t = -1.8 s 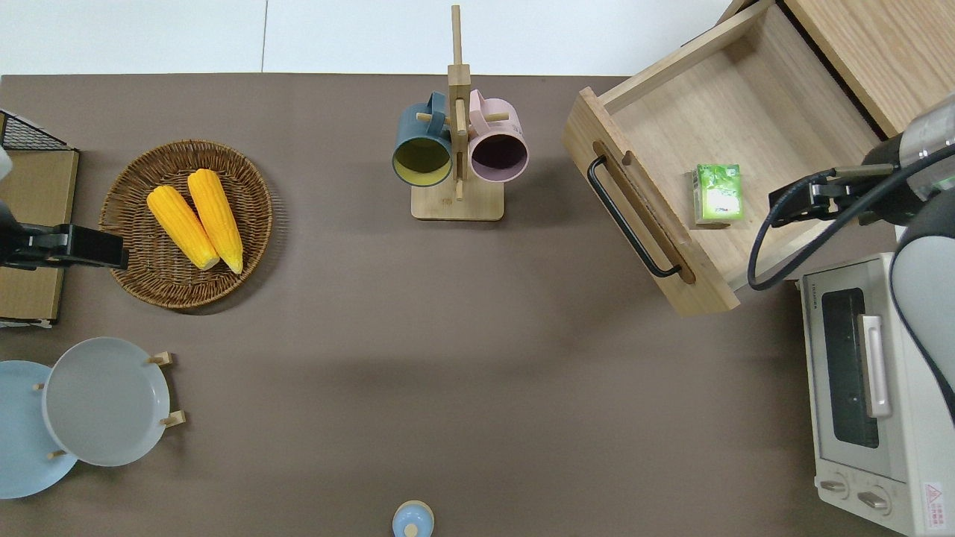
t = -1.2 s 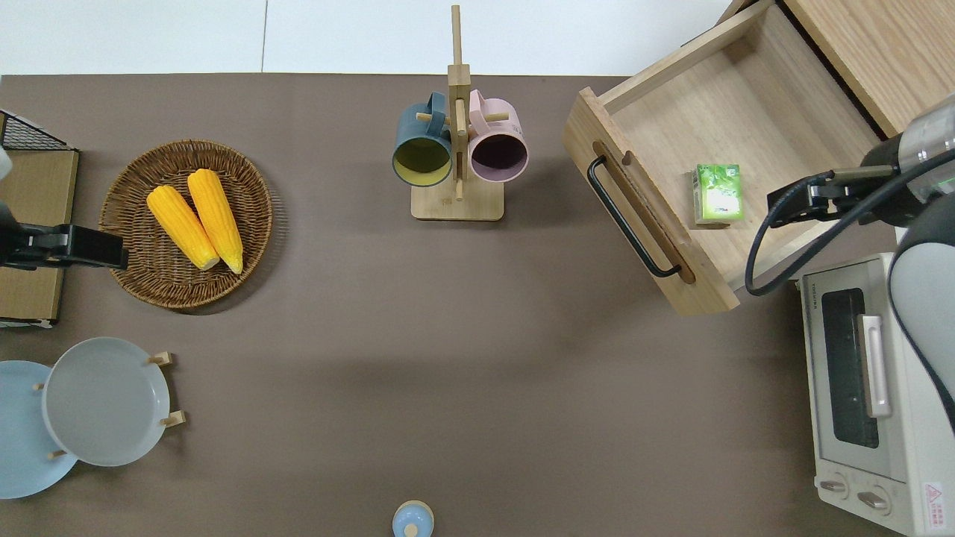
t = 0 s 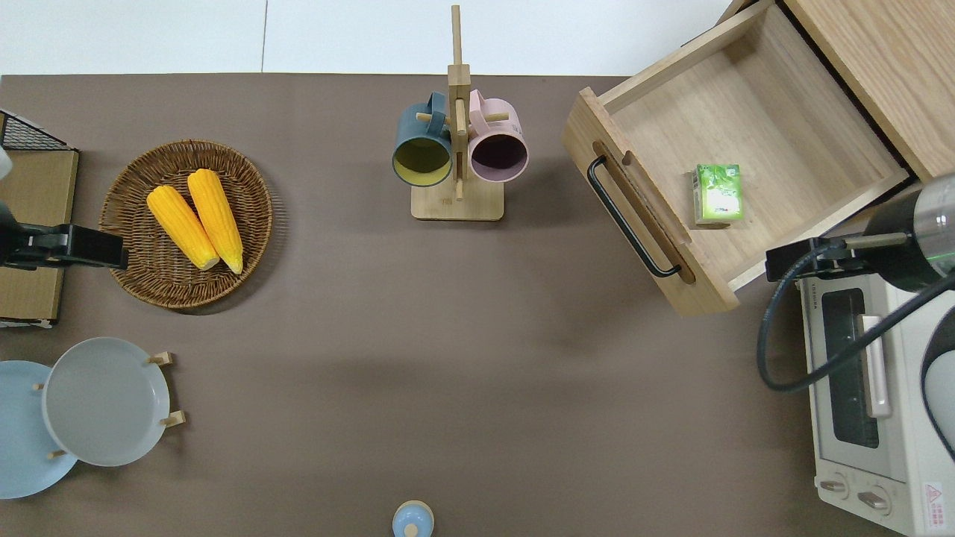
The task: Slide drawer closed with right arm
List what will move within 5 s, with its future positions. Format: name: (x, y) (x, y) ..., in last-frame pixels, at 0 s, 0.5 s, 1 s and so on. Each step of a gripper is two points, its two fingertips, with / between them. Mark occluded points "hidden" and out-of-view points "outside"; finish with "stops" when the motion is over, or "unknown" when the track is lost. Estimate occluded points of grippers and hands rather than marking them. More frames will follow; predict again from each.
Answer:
wooden drawer with black handle: (725, 158) (725, 158) (725, 158) (725, 158) (725, 158) (725, 158) (725, 158) (725, 158) (725, 158) (740, 149) (765, 133)
right gripper: (824, 260)/(824, 272) (838, 260)/(838, 272) (842, 260)/(842, 272) (781, 265)/(781, 277) (718, 268)/(718, 280) (640, 268)/(645, 279) (600, 257)/(606, 268) (602, 240)/(608, 250) (620, 220)/(626, 231) (647, 202)/(653, 212) (675, 185)/(681, 195)

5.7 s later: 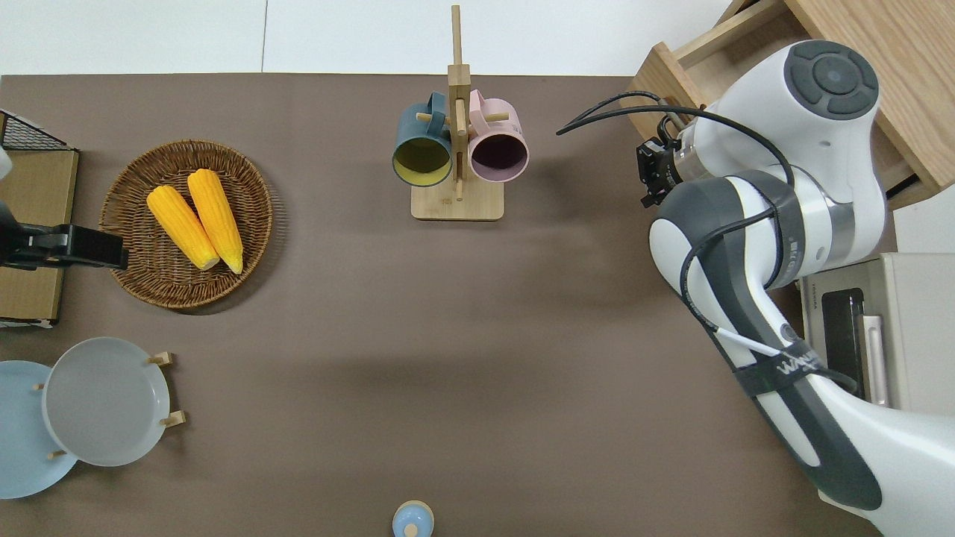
wooden drawer with black handle: (798, 112) (823, 97) (861, 76) (881, 64) (895, 55) stops
right gripper: (713, 163)/(719, 173) (738, 149)/(744, 160) (777, 133)/(782, 143) (802, 122)/(808, 132) (818, 115)/(824, 126) (823, 113)/(829, 124) (824, 113)/(830, 124) (801, 123)/(808, 133) (781, 140)/(786, 151) (804, 163)/(809, 174) (827, 185)/(831, 197)

